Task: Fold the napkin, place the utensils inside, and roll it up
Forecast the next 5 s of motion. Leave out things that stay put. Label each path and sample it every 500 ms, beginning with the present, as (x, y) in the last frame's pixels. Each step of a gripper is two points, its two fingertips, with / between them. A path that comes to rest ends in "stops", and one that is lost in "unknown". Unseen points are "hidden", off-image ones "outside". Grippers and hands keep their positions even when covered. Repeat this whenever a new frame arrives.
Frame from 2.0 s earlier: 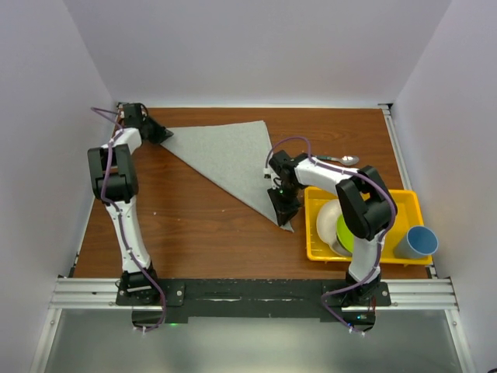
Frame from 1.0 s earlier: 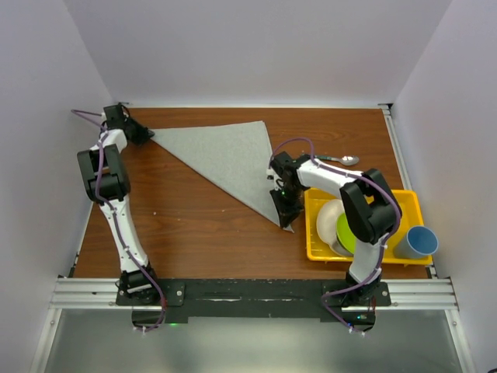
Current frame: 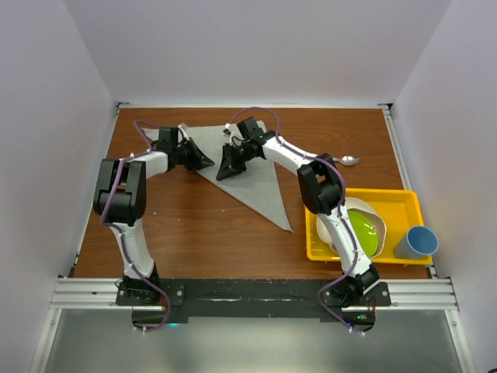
robot's left gripper: (213, 163)/(213, 163) (211, 176)/(211, 176) (198, 175)/(198, 175) (196, 175)/(196, 175) (194, 171)/(194, 171) (156, 149)/(160, 144) (146, 144)/(150, 139) (158, 154)/(162, 149) (189, 166)/(197, 163) (183, 178)/(192, 177) (183, 183)/(192, 182)
robot's right gripper: (217, 179)/(218, 179) (219, 187)/(219, 187) (224, 196)/(225, 196) (232, 201)/(233, 202) (245, 213)/(246, 214) (261, 215)/(267, 214) (272, 217)/(281, 215) (278, 228)/(284, 227) (285, 138)/(302, 153) (316, 144)/(325, 161) (316, 150)/(321, 162)

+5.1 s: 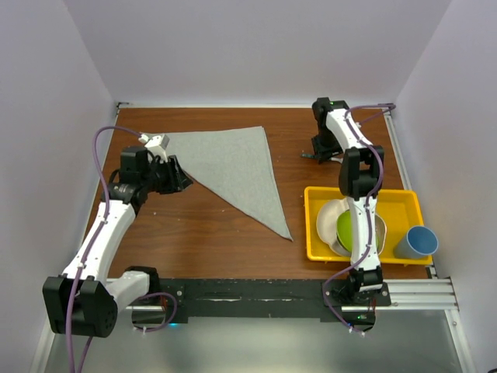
spoon with green handle: (333, 159) (331, 146) (300, 130) (240, 131) (209, 167) (206, 174) stops
robot's left gripper: (183, 183)/(191, 182) (181, 185)/(190, 184) (165, 189)/(174, 187) (164, 208)/(172, 204) (162, 214)/(170, 210) stops
robot's right gripper: (318, 154)/(321, 163) (322, 158)/(322, 158) (280, 125)/(281, 125) (238, 137)/(239, 137) (214, 174)/(215, 174) (213, 179)/(213, 179) (213, 182)/(213, 182) (214, 184)/(214, 183) (214, 183)/(214, 183) (214, 182)/(215, 182) (209, 183)/(217, 176)

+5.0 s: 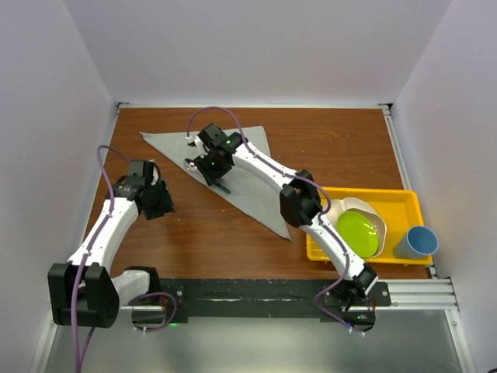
grey cloth napkin: (231, 165) (231, 165) (231, 165) (231, 165) (231, 165) (231, 165) (231, 165) (231, 165) (235, 166) (239, 169) (240, 170)
robot's left gripper: (163, 214)/(174, 211) (165, 178)/(177, 168) (157, 137)/(163, 128) (144, 139)/(149, 132) (143, 139)/(149, 133) (144, 140)/(148, 136) (141, 141)/(146, 137) (145, 136)/(145, 136) (177, 111)/(177, 111) (203, 145)/(203, 145) (221, 167)/(221, 167)
robot's right gripper: (209, 183)/(217, 176) (218, 168)/(239, 154) (260, 168)/(285, 161) (272, 152)/(297, 150) (273, 149)/(297, 149) (273, 154)/(296, 154) (273, 154)/(297, 154) (273, 154)/(296, 155) (280, 163)/(304, 162) (284, 172)/(307, 170) (285, 178)/(308, 176)

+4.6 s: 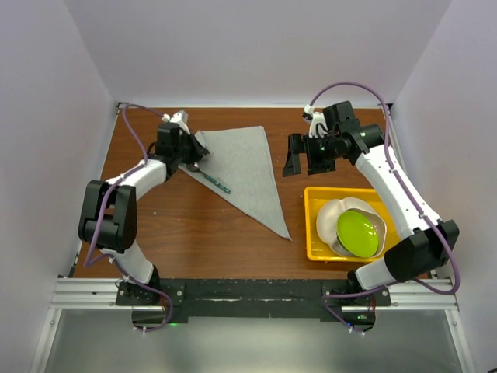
robot's left gripper: (207, 152)/(207, 152) (221, 170)/(221, 170) (220, 176)/(220, 176) (221, 180)/(221, 180) (220, 184)/(225, 183) (226, 167)/(226, 167) (225, 190)/(225, 190) (242, 189)/(248, 191) (274, 235)/(278, 241) (284, 230)/(289, 238) (285, 231)/(289, 240)
robot's right gripper: (284, 174)/(307, 172) (285, 178)/(308, 176) (284, 180)/(307, 178) (284, 182)/(307, 181) (284, 183)/(307, 182) (282, 182)/(305, 182) (282, 182)/(304, 181) (296, 178)/(322, 176) (307, 167)/(336, 168) (314, 170)/(344, 171) (314, 171)/(344, 172)

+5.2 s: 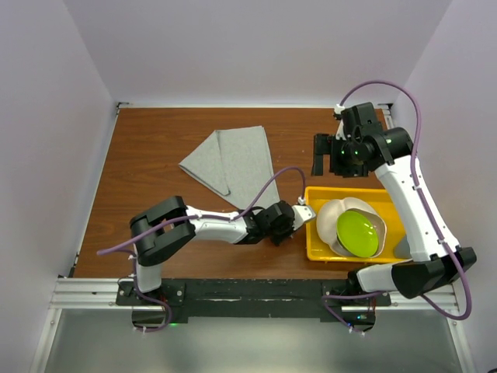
grey cloth napkin: (241, 170) (238, 167) (235, 163) (232, 160) stops
robot's left gripper: (285, 231)/(287, 235) (275, 204)/(275, 204) (233, 171)/(233, 171) (210, 159)/(210, 159) (197, 158)/(197, 158) (193, 161)/(193, 161) (188, 163)/(188, 163) (177, 154)/(182, 149) (198, 156)/(199, 155) (194, 164)/(194, 164) (191, 156)/(193, 156)
robot's right gripper: (313, 173)/(343, 174) (311, 173)/(340, 175) (304, 171)/(332, 172) (302, 170)/(330, 171) (301, 170)/(329, 172) (301, 170)/(328, 172) (296, 171)/(323, 173) (252, 168)/(272, 172) (243, 160)/(251, 163) (249, 163)/(251, 164) (250, 152)/(252, 153)

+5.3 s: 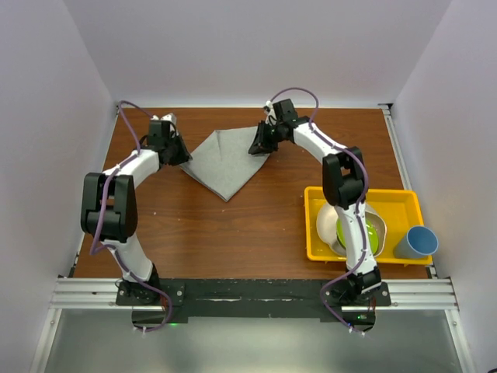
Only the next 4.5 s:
robot's left gripper: (189, 159)/(191, 158) (187, 164)/(188, 163) (189, 158)/(192, 157) (188, 161)/(190, 160) (185, 161)/(188, 160) (189, 155)/(191, 154) (188, 159)/(191, 158) (161, 168)/(169, 161) (155, 189)/(163, 180) (147, 197)/(156, 186)
robot's right gripper: (250, 152)/(252, 153) (250, 143)/(256, 144) (252, 152)/(259, 154) (255, 156)/(263, 156) (258, 156)/(266, 157) (251, 152)/(260, 154) (257, 159)/(268, 160) (228, 160)/(249, 148) (203, 195)/(213, 176) (205, 197)/(213, 179)

